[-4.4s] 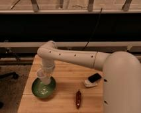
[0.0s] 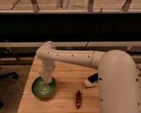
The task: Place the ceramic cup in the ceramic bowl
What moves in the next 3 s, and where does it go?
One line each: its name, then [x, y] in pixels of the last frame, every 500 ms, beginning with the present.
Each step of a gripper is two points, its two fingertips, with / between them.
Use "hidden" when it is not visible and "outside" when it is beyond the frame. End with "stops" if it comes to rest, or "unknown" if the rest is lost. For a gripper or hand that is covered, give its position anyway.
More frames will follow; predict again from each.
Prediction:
white ceramic cup: [46, 76] [45, 77] [44, 78] [44, 79] [44, 80] stops
robot's right gripper: [50, 77]/[49, 76] [50, 77]/[48, 77] [52, 80]/[44, 77] [54, 81]/[40, 76] [54, 80]/[39, 75] [55, 77]/[40, 73] [56, 75]/[40, 70]

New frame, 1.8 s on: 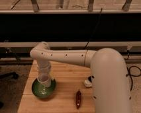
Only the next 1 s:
robot's right gripper: [54, 80]/[39, 76] [54, 79]/[39, 74] [56, 75]/[41, 70]

